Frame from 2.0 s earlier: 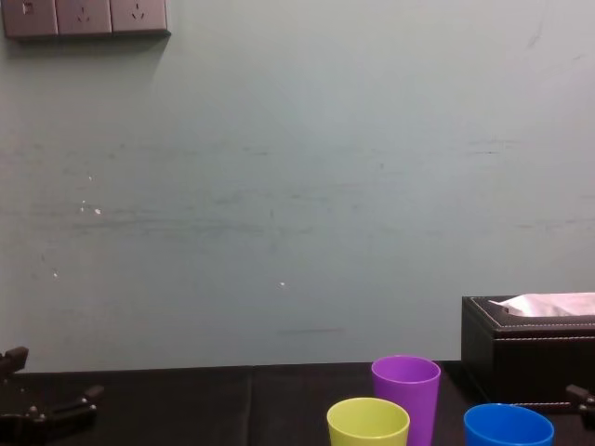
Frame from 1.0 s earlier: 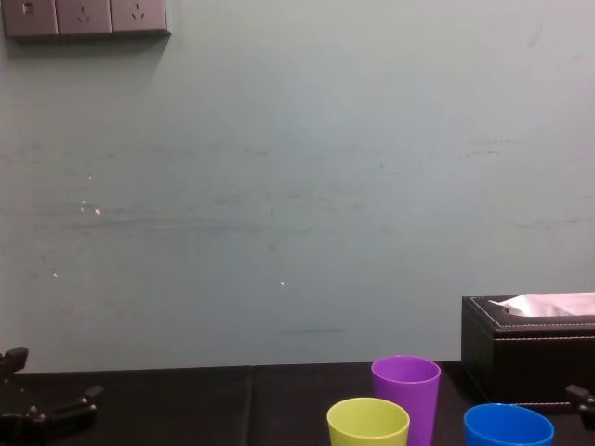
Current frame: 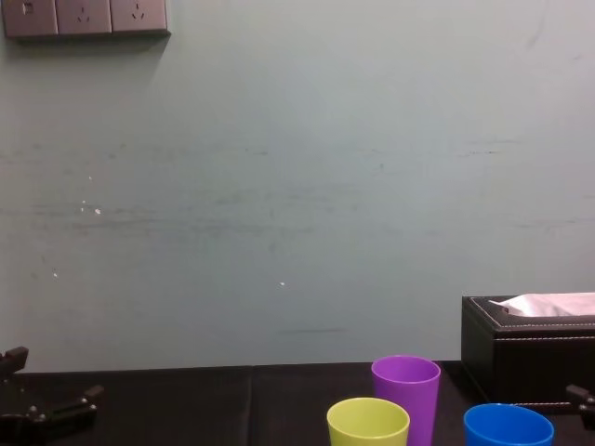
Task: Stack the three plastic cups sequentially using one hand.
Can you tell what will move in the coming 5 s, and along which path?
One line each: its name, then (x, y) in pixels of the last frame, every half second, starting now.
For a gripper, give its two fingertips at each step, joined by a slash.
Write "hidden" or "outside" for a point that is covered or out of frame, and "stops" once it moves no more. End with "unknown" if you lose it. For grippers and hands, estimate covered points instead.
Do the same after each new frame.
right gripper: (570, 393)/(593, 374) (567, 385)/(593, 367) outside outside outside outside outside (479, 444)/(528, 444) (474, 444)/(523, 444) (468, 444)/(516, 444) (461, 441)/(509, 435)

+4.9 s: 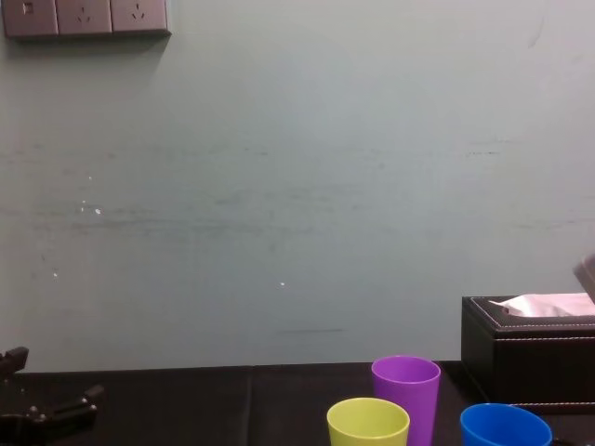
blue plastic cup: (502, 444) (489, 390) (462, 308) (428, 298) (418, 307) (409, 318) (403, 328) (404, 334) (405, 361) (406, 388) (406, 393)
right gripper: (463, 444)/(511, 444) (451, 403)/(497, 381) (425, 312)/(468, 296) (393, 302)/(433, 287) (385, 311)/(422, 296) (376, 321)/(412, 306) (370, 333)/(405, 316) (372, 338)/(407, 321) (369, 339)/(415, 319) (367, 340)/(423, 317) (374, 327)/(435, 305)

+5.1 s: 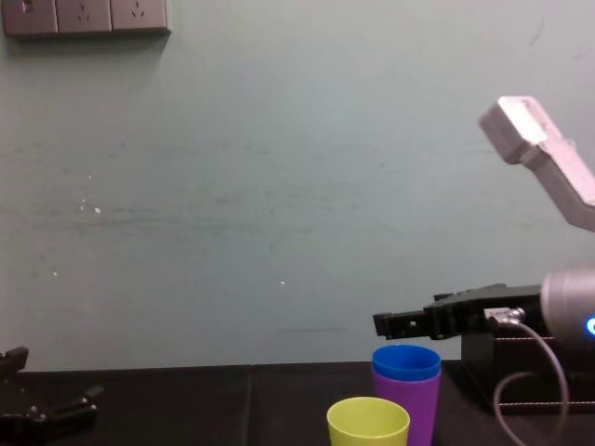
right gripper: (377, 324)/(437, 302) (398, 400)/(467, 376) (414, 444)/(488, 443) (387, 444)/(457, 444) (358, 444)/(423, 444) (341, 444)/(404, 444) (333, 444)/(397, 444) (326, 444)/(389, 443) (322, 444)/(382, 443) (321, 444)/(376, 444) (321, 444)/(370, 444)

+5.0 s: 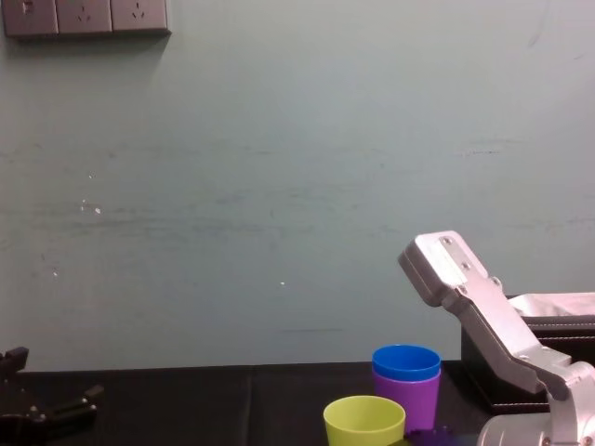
yellow-green plastic cup: (364, 444) (363, 444) (358, 403) (356, 313) (379, 278) (405, 288) (416, 302) (416, 309) (413, 309) (408, 314) (403, 319)
right gripper: (321, 444)/(370, 444) (322, 444)/(363, 444) (320, 427)/(359, 401) (316, 324)/(354, 306) (340, 285)/(374, 273) (368, 295)/(402, 282) (379, 308)/(412, 295) (381, 317)/(414, 301) (377, 317)/(410, 301) (373, 321)/(405, 306) (368, 326)/(401, 310)

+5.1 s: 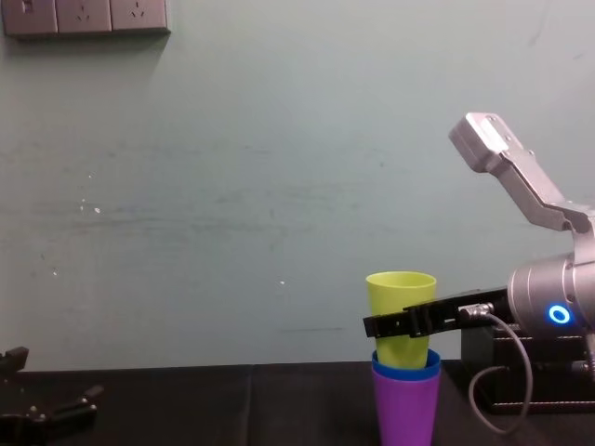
yellow-green plastic cup: (402, 320) (403, 328) (405, 351) (406, 381) stops
right gripper: (367, 327)/(400, 311) (369, 338)/(401, 320) (366, 341)/(408, 322) (363, 342)/(418, 320) (371, 331)/(430, 309) (391, 305)/(458, 283) (436, 353)/(516, 334) (451, 388)/(534, 372) stops

